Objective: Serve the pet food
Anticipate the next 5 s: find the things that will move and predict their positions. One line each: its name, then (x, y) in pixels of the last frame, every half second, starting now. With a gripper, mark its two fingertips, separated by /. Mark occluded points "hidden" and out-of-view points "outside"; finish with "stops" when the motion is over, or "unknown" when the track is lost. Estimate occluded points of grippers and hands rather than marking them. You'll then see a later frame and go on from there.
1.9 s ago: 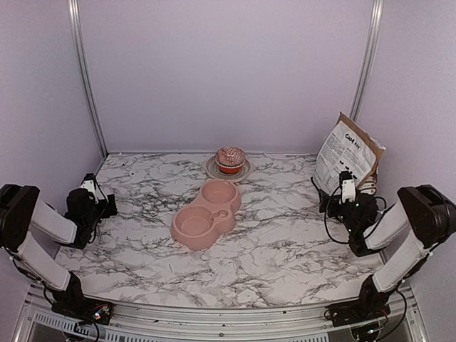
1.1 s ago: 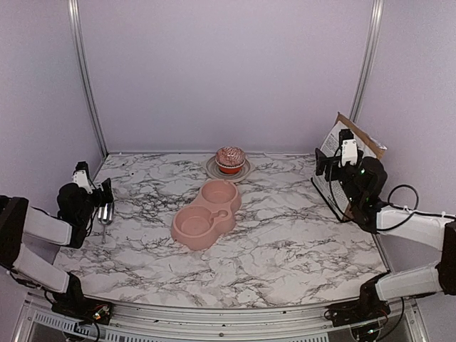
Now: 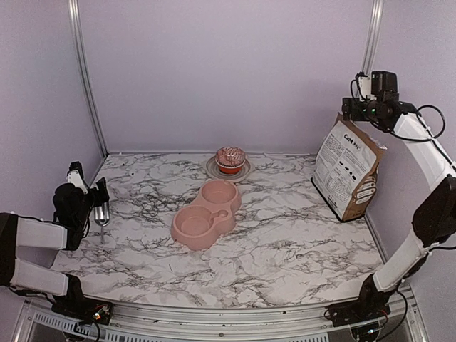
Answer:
white and brown pet food bag: (346, 170) (346, 170) (346, 170) (346, 170) (344, 170) (338, 170) (325, 171) (306, 174) stops
pink double pet bowl: (207, 214) (207, 214) (207, 214) (207, 214) (207, 214) (207, 214) (207, 214) (207, 214) (207, 214) (205, 213) (189, 205)
robot's left gripper: (80, 183)/(104, 179) (82, 184)/(105, 179) (82, 184)/(106, 180) (83, 184)/(106, 180) (86, 183)/(109, 180) (102, 173)/(124, 174) (143, 172)/(163, 178) (173, 200)/(187, 207) (179, 208)/(188, 214) (184, 211)/(186, 212) (169, 209)/(172, 210)
robot's right gripper: (342, 109)/(366, 110) (348, 122)/(364, 123) (345, 125)/(357, 126) (349, 127)/(356, 128) (346, 132)/(346, 132) (333, 132)/(333, 132) (316, 134)/(316, 134) (304, 134)/(304, 134) stops

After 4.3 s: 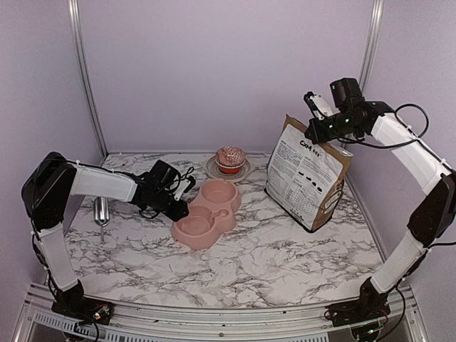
white and brown pet food bag: (306, 174) (306, 174) (306, 174) (300, 178) (294, 181) (288, 185) stops
pink double pet bowl: (207, 214) (202, 210) (163, 195) (156, 196) (150, 198) (144, 200) (143, 201) (142, 202) (143, 202) stops
robot's left gripper: (182, 211)/(187, 215) (178, 210)/(180, 212) (142, 199)/(145, 199) (121, 203)/(124, 202) (124, 209)/(130, 207) (132, 203)/(148, 203) (153, 211)/(162, 214) (163, 207)/(170, 207) (167, 200)/(176, 196) (162, 182)/(179, 182) (136, 181)/(153, 188)
robot's right gripper: (305, 135)/(305, 135) (304, 135)/(304, 135) (304, 135)/(304, 135) (304, 135)/(305, 135) (297, 138)/(297, 138) (284, 143)/(284, 143) stops

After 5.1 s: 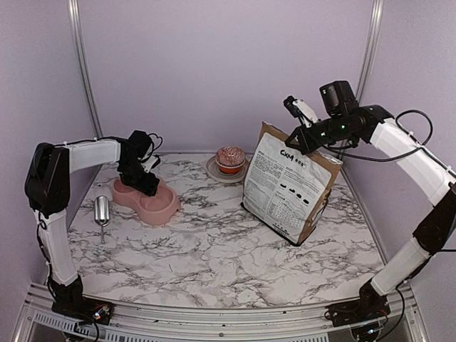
white and brown pet food bag: (288, 185) (288, 185) (288, 185) (287, 186) (284, 187) (284, 187) (284, 187) (284, 187) (278, 188) (269, 190) (265, 191)
pink double pet bowl: (146, 200) (146, 200) (146, 201) (138, 205) stops
robot's left gripper: (137, 186)/(153, 194) (137, 189)/(149, 194) (138, 195)/(146, 198) (127, 204)/(141, 206) (142, 174)/(157, 175) (174, 160)/(189, 161) (183, 162)/(198, 163) (181, 160)/(196, 160) (181, 156)/(196, 156) (185, 151)/(199, 149) (196, 146)/(208, 142)
robot's right gripper: (286, 143)/(286, 143) (286, 143)/(286, 143) (286, 143)/(286, 143) (285, 143)/(285, 143) (294, 120)/(314, 112) (301, 158)/(312, 153) (304, 160)/(312, 157) (308, 161)/(308, 161) (301, 159)/(301, 159) (268, 162)/(268, 161) (264, 124)/(277, 120)

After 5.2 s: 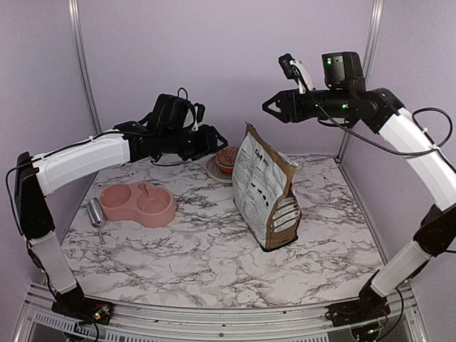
robot's left gripper: (214, 149)/(226, 144) (224, 138)/(234, 131) (227, 139)/(237, 132) (229, 136)/(238, 128) (232, 133)/(241, 126) stops
robot's right gripper: (263, 108)/(275, 105) (249, 119)/(255, 118) (252, 119)/(256, 118) (255, 126)/(256, 126) (252, 127)/(255, 127) (250, 126)/(253, 125) (252, 127)/(254, 127) (257, 128)/(259, 127) (257, 127)/(261, 126) (253, 124)/(257, 123) (252, 126)/(256, 126)

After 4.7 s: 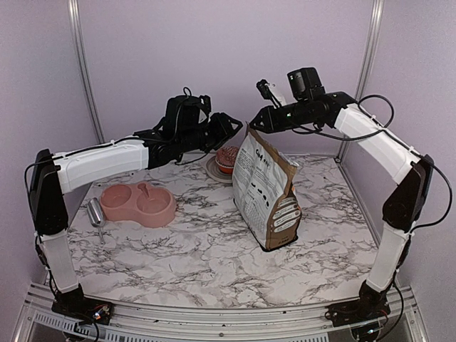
robot's left gripper: (232, 133)/(241, 126) (232, 133)/(241, 126) (232, 133)/(241, 126) (232, 133)/(241, 126) (246, 144)/(255, 138) (267, 154)/(277, 151) (267, 156)/(277, 153) (268, 157)/(278, 154) (261, 156)/(272, 154) (243, 163)/(255, 160) (241, 164)/(252, 161)
robot's right gripper: (251, 126)/(256, 126) (253, 126)/(257, 126) (255, 126)/(258, 126) (259, 131)/(262, 130) (277, 128)/(282, 127) (285, 149)/(288, 149) (288, 158)/(290, 158) (286, 162)/(288, 162) (285, 167)/(285, 167) (269, 178)/(269, 178) (265, 186)/(265, 186)

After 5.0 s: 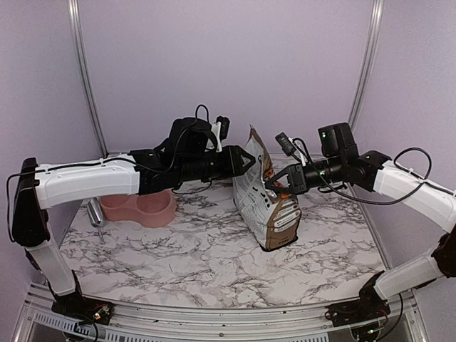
robot's left gripper: (243, 164)/(254, 161) (258, 169)/(266, 167) (252, 169)/(263, 167) (252, 168)/(262, 166) (251, 169)/(260, 167) (244, 178)/(255, 176) (256, 168)/(266, 167) (259, 168)/(268, 167) (261, 168)/(267, 167) (263, 167)/(265, 167) (260, 170)/(260, 170)
robot's right gripper: (265, 187)/(265, 187) (267, 189)/(267, 189) (269, 188)/(269, 188) (269, 188)/(269, 188) (271, 187)/(271, 187) (272, 187)/(272, 187) stops

